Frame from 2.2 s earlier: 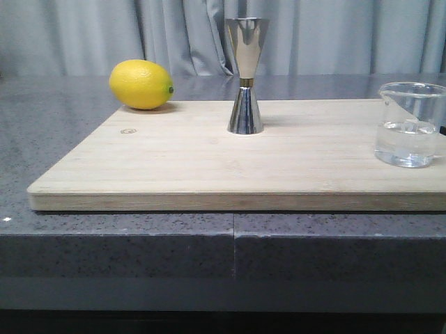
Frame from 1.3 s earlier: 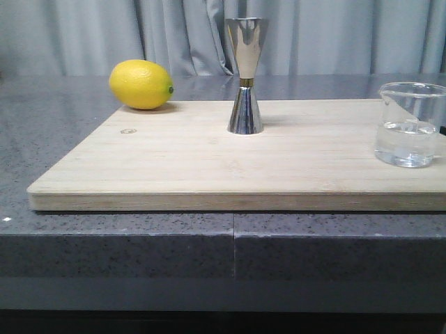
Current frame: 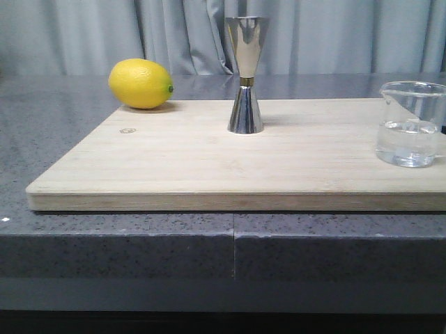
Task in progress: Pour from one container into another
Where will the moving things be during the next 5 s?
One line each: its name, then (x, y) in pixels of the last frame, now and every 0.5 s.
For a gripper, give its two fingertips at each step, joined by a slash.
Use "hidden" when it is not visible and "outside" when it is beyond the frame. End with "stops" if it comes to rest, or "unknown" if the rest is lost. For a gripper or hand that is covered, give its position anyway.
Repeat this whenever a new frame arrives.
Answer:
robot's left gripper: outside outside outside outside (206, 47)/(248, 44) (223, 56)/(261, 51) (239, 68)/(276, 64) (252, 83)/(288, 80) (256, 93)/(291, 92) (255, 92)/(290, 90) (260, 91)/(283, 91)
robot's right gripper: outside outside outside outside outside outside outside (424, 131)/outside (395, 136)/outside (381, 127)/(435, 122) (367, 128)/(419, 122)

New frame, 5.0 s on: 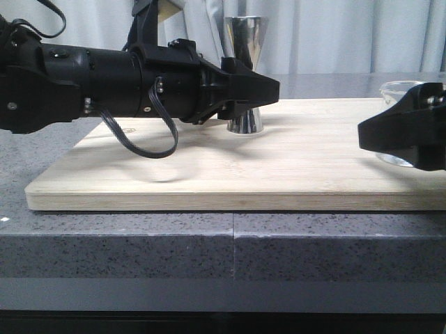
steel jigger: (246, 76) (246, 76) (246, 76) (247, 74) (249, 73) (251, 74) (259, 76) (264, 74) (266, 70) stops
small glass beaker: (410, 125) (410, 125) (410, 125) (410, 125) (410, 125) (410, 125) (409, 124) (407, 123) (406, 118) (395, 95) (395, 102)
robot's left gripper: (260, 91)/(283, 91) (262, 91)/(281, 91) (262, 91)/(281, 91) (263, 90)/(281, 89) (271, 82)/(280, 81) (275, 83)/(283, 83) (282, 84)/(290, 85) (285, 80)/(292, 81) (288, 79)/(295, 80) stops
robot's right gripper: (367, 128)/(419, 122) (354, 127)/(404, 122) (353, 126)/(404, 120) (353, 126)/(404, 120) (353, 126)/(404, 120) (353, 126)/(403, 120) (357, 125)/(400, 120) (361, 127)/(396, 122) (360, 119)/(394, 115) (350, 87)/(383, 82) (353, 117)/(386, 111)

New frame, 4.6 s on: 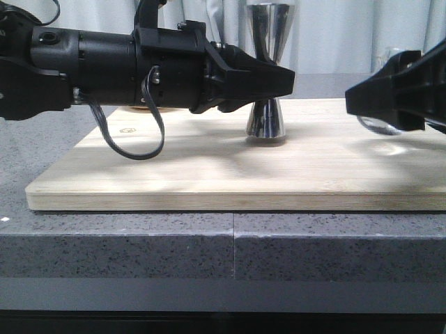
small glass beaker: (393, 91) (396, 104) (398, 117) (401, 121) (405, 124) (406, 125) (406, 125) (403, 123) (397, 118) (392, 112) (380, 96)
robot's right gripper: (351, 96)/(384, 91) (354, 123)/(387, 116) (355, 125)/(387, 118) (355, 126)/(387, 118) (358, 129)/(391, 122) (360, 128)/(394, 121) (355, 130)/(388, 124) (352, 127)/(384, 122) (353, 128)/(384, 122) (348, 124)/(379, 119) (337, 99)/(367, 93)

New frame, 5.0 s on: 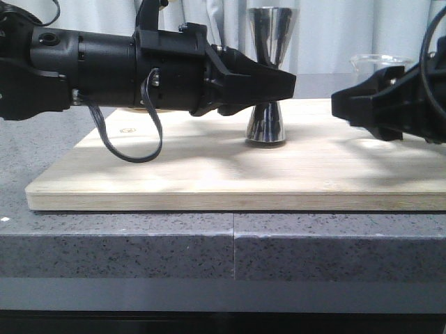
robot's left gripper: (292, 84)/(299, 86) (292, 86)/(298, 87) (292, 86)/(299, 88) (293, 85)/(300, 86) (293, 84)/(300, 85) (296, 80)/(303, 81) (301, 82)/(307, 84) stops
robot's right gripper: (337, 101)/(368, 96) (338, 60)/(368, 54) (333, 5)/outside outside outside outside outside outside outside outside outside

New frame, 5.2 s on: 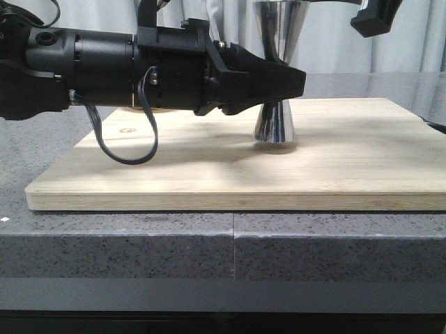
robot's right gripper: outside outside outside outside outside (305, 2)/outside outside outside outside (306, 2)/outside (306, 4)/outside

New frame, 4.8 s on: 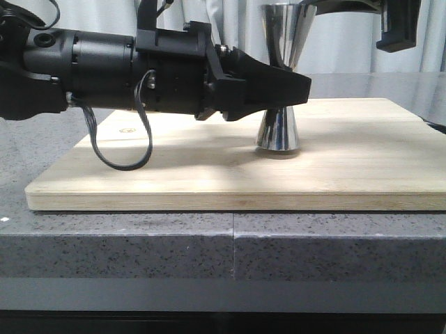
robot's right gripper: (306, 4)/outside (306, 5)/outside (307, 6)/outside outside outside (314, 2)/outside (315, 4)/outside (315, 6)/outside (316, 8)/outside stops

